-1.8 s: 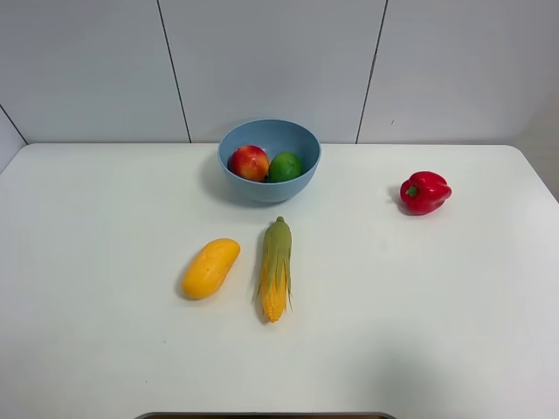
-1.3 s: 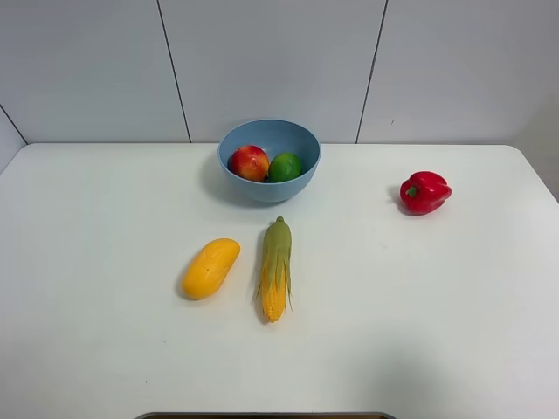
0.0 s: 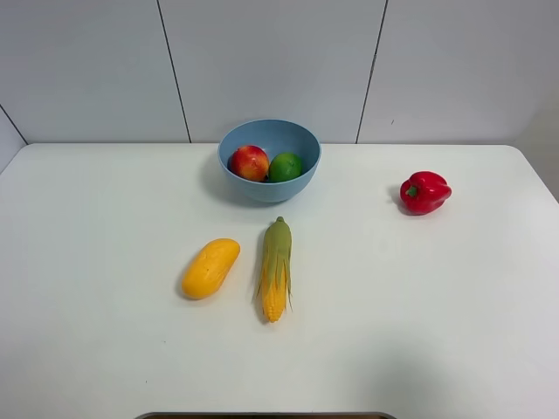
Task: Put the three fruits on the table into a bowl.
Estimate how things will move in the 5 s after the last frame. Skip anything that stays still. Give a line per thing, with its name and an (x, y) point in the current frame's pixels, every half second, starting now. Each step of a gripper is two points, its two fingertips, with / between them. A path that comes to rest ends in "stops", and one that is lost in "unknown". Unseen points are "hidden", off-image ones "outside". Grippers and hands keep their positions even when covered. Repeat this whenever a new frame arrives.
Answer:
left gripper: outside outside outside outside outside (37, 146)/(2, 131) (120, 168)/(80, 150) (159, 196)/(122, 171) (188, 223)/(151, 195) (208, 248)/(170, 221) (220, 264)/(181, 239)

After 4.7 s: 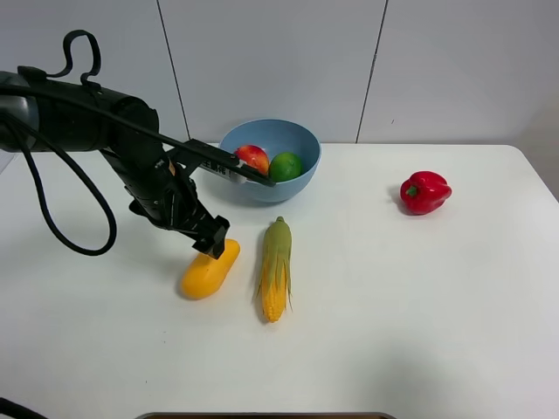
yellow mango: (211, 268) (211, 268) (211, 268) (211, 268) (208, 255) (203, 232) (198, 209) (194, 183) (204, 145) (227, 104) (251, 106)
left gripper: (215, 257)/(177, 230) (222, 268)/(183, 244) (227, 278)/(188, 253) (227, 284)/(190, 259) (225, 272)/(189, 248) (220, 248)/(186, 224) (216, 224)/(183, 201) (213, 199)/(180, 176) (224, 164)/(190, 140) (247, 122)/(214, 100) (270, 125)/(238, 102)

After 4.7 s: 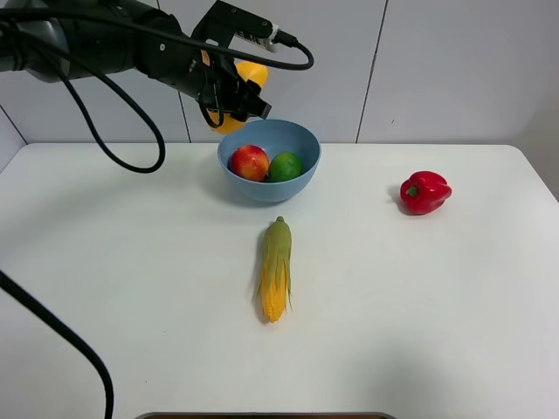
yellow mango: (238, 96) (259, 112) (259, 142) (266, 150) (260, 168) (253, 171) stops
left gripper: (257, 116)/(225, 93) (277, 130)/(245, 108) (278, 158)/(247, 136) (283, 166)/(254, 145) (281, 171)/(246, 147) (277, 151)/(245, 128) (232, 104)/(197, 79) (158, 72)/(129, 48) (59, 53)/(42, 37) outside outside

